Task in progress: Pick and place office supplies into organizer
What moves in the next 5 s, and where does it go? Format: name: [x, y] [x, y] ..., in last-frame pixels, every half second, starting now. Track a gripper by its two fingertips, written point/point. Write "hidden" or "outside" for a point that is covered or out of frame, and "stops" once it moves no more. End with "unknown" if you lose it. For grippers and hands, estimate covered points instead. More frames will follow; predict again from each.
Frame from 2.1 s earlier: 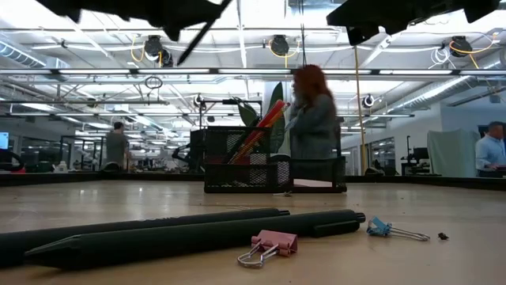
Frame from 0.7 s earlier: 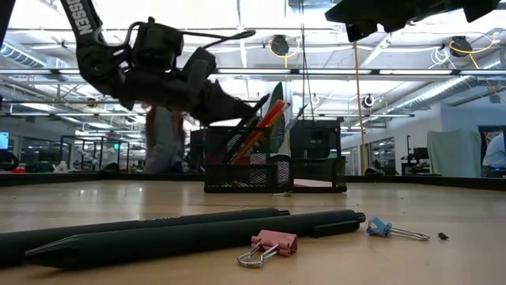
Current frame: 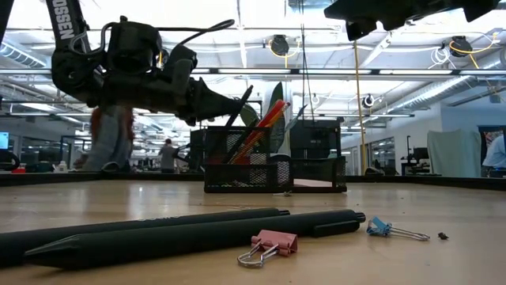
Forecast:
black pen: [232, 119] [234, 131] [240, 128] [239, 145] stops
black pen: [126, 234] [126, 234] [126, 234] [126, 234] [126, 234] [126, 234] [126, 234] [126, 234] [126, 234] [129, 231] [149, 224]
robot's left gripper: [239, 107]/[240, 107] [240, 125]/[240, 125] [245, 124]/[246, 123] [248, 84]/[246, 77] [229, 12]/outside outside [165, 117]/[164, 116] [174, 140]/[174, 139] [48, 180]/[47, 180] outside [68, 263]/[67, 264]

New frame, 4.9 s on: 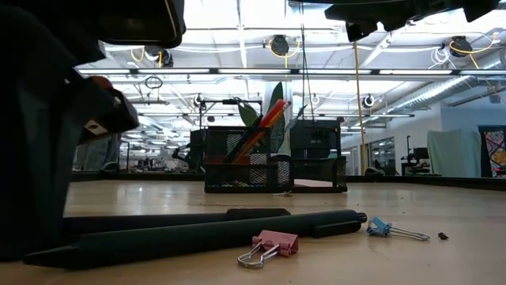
black pen: [138, 226] [192, 213] [203, 211] [207, 210] [207, 210] [215, 208] [227, 131] [188, 49] [163, 61] [193, 63] [238, 73]
robot's left gripper: [43, 270]/[41, 270] [175, 234]/[175, 234] [195, 180]/[194, 180] [259, 145]/[250, 143] [262, 213]/[242, 232] [240, 233]/[237, 236] [266, 145]/[265, 145] [214, 11]/[214, 10] [172, 61]/[172, 60] [208, 29]/[208, 29] [250, 53]/[250, 53]
robot's right gripper: [329, 13]/[328, 13] [329, 13]/[328, 13] [329, 13]/[328, 14] [328, 12]/[328, 12] [328, 11]/[328, 12] [328, 11]/[328, 12] [328, 12]/[328, 12] [329, 16]/[329, 16] [329, 13]/[328, 14] [326, 3]/[326, 4] [325, 2]/[325, 3]

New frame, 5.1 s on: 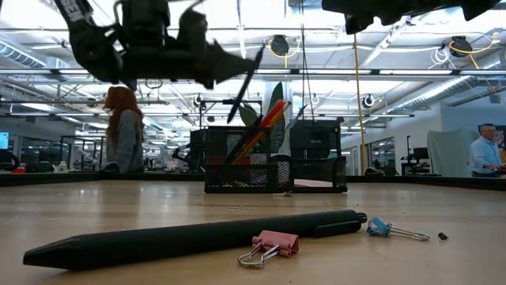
black pen: [247, 82] [236, 108] [236, 131] [237, 134] [240, 145] [240, 145] [240, 145] [240, 145] [240, 145] hidden hidden
black pen: [195, 238] [195, 238] [195, 238] [195, 238] [195, 238] [195, 238] [195, 238] [195, 238] [195, 238] [195, 238] [244, 210]
robot's left gripper: [255, 63]/[255, 63] [247, 88]/[247, 88] [247, 114]/[247, 113] [247, 122]/[247, 121] [247, 117]/[248, 113] [230, 26]/[230, 19] outside [221, 55]/[221, 55] [310, 48]/[311, 47] [359, 190]/[359, 190] [278, 244]/[278, 244]
robot's right gripper: [325, 3]/[325, 3] [328, 11]/[327, 11] [327, 11]/[327, 11] [327, 11]/[327, 11] [327, 11]/[327, 11] [328, 11]/[327, 12] [328, 12]/[327, 12] [329, 15]/[329, 15] stops

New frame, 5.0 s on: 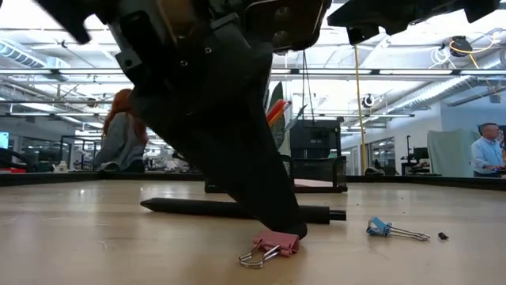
black pen: [244, 210] [244, 210] [244, 210] [246, 209] [252, 208] [251, 113] [186, 84] [152, 72] [176, 76] [216, 75] [241, 98]
robot's left gripper: [278, 244]/[278, 244] [300, 123]/[299, 122] [291, 157]/[281, 154] [274, 229]/[259, 246] [257, 251]/[254, 255] [281, 114]/[280, 114] [209, 29]/[208, 29] [170, 58]/[170, 57] [194, 56]/[194, 55] [221, 48]/[221, 48] [251, 87]/[251, 86]
robot's right gripper: [330, 19]/[330, 19] [330, 19]/[330, 19] [330, 19]/[330, 19] [330, 19]/[330, 19] [330, 19]/[330, 19] [330, 19]/[330, 19] [331, 20]/[330, 21] [331, 20]/[330, 20] [327, 8]/[327, 8] stops

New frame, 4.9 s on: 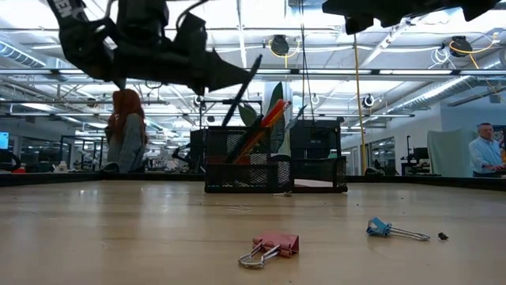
black pen: [241, 92] [240, 121] [236, 123] [238, 142] stops
robot's left gripper: [250, 76]/[251, 76] [250, 107]/[251, 107] [247, 108]/[248, 107] [247, 121]/[248, 121] [248, 117]/[251, 113] [250, 99]/[254, 91] [248, 61]/[251, 50] [184, 29]/[183, 27] [140, 41]/[139, 41] [137, 67]/[137, 67] [139, 72]/[138, 72]
robot's right gripper: [326, 5]/[326, 6] [327, 11]/[327, 11] [327, 11]/[327, 11] [328, 9]/[327, 9] [328, 9]/[327, 9] [328, 9]/[327, 9] [328, 10]/[327, 10] [331, 20]/[331, 20] [338, 34]/[337, 35] [332, 15]/[332, 15] [378, 3]/[365, 12]

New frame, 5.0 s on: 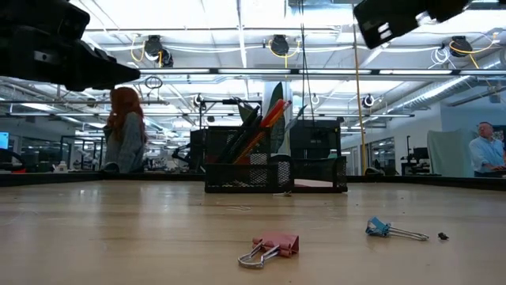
blue binder clip: [392, 230] [392, 230] [392, 230] [392, 230] [392, 230] [389, 230] [390, 231] [391, 232] [395, 235] [398, 238] [364, 215]
robot's left gripper: [139, 72]/[138, 72] [140, 68]/[139, 68] [141, 66]/[139, 66] [142, 61]/[139, 61] [142, 61]/[140, 61] [142, 61]/[140, 61] [143, 63]/[141, 63] [143, 64]/[141, 64] [143, 67]/[140, 66] stops
robot's right gripper: [378, 3]/[365, 12] [365, 89]/[333, 111] [368, 150]/[344, 169] [380, 184]/[365, 200] [408, 232]/[384, 234] outside/[414, 274] outside outside outside outside [356, 151]/[333, 149]

